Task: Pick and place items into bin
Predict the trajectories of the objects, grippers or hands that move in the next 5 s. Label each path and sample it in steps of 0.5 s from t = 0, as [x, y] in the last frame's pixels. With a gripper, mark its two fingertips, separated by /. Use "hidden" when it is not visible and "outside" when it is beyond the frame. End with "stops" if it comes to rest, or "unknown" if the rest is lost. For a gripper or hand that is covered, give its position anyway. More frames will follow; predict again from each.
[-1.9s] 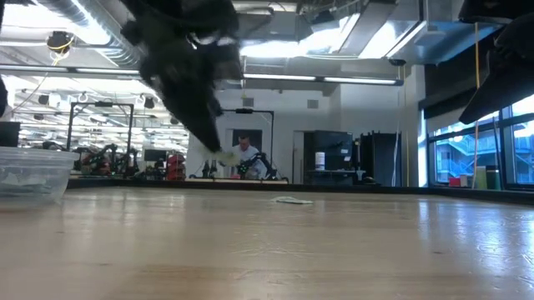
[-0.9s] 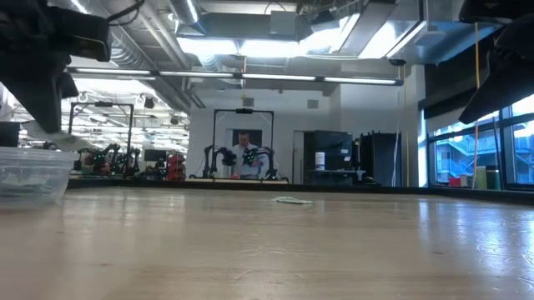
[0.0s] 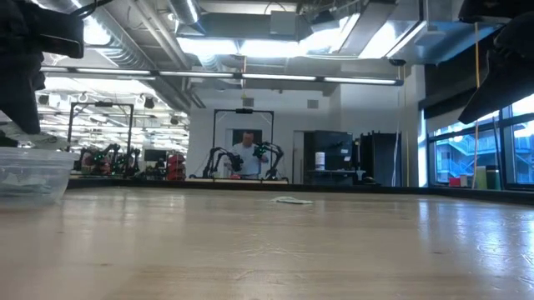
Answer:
white flat packet: [33, 137] [17, 177] [10, 178] stops
pale green flat packet: [292, 201] [292, 201] [292, 201] [292, 201] [290, 200] [288, 200] [288, 199] [287, 178] [439, 119] hidden hidden
robot's left gripper: [35, 132]/[35, 132] [23, 146]/[21, 144] [79, 114]/[77, 111] [113, 89]/[113, 87] [117, 85]/[118, 83] [117, 85]/[118, 83] [117, 85]/[118, 83] [117, 85]/[118, 83] [119, 83]/[120, 81] [122, 80]/[123, 78] [123, 78]/[124, 77]
robot's right gripper: [460, 113]/[462, 111] [461, 113]/[463, 111] [401, 99]/[402, 100] [297, 86]/[298, 89] [276, 165]/[279, 164] [277, 195]/[281, 193] [280, 198]/[280, 198] [268, 176]/[268, 176] [376, 114]/[376, 115] outside outside

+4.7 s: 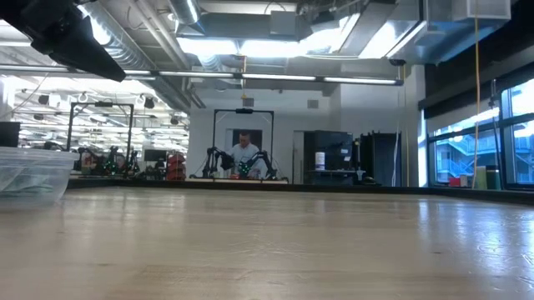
robot's left gripper: [123, 78]/[124, 77] [123, 78]/[125, 76] [124, 78]/[125, 76] [102, 96]/[101, 94] [123, 44]/[117, 36] outside outside outside [127, 3]/outside [135, 29]/[129, 22] [140, 51]/[136, 45]
robot's right gripper: outside outside outside outside outside outside outside outside/[325, 0] [387, 17]/[381, 29] [408, 37]/[401, 49] [412, 40]/[406, 52]

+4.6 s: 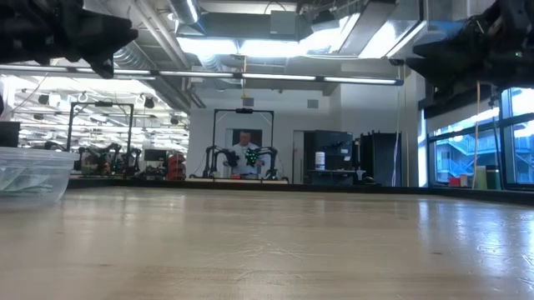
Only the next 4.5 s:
robot's left gripper: [136, 33]/[130, 26] [142, 55]/[138, 48] [146, 79]/[146, 75] stops
robot's right gripper: [409, 42]/[403, 54] [410, 43]/[405, 54] [402, 84]/[404, 90] [402, 83]/[405, 88] [402, 87]/[406, 92] [403, 96]/[407, 100] stops

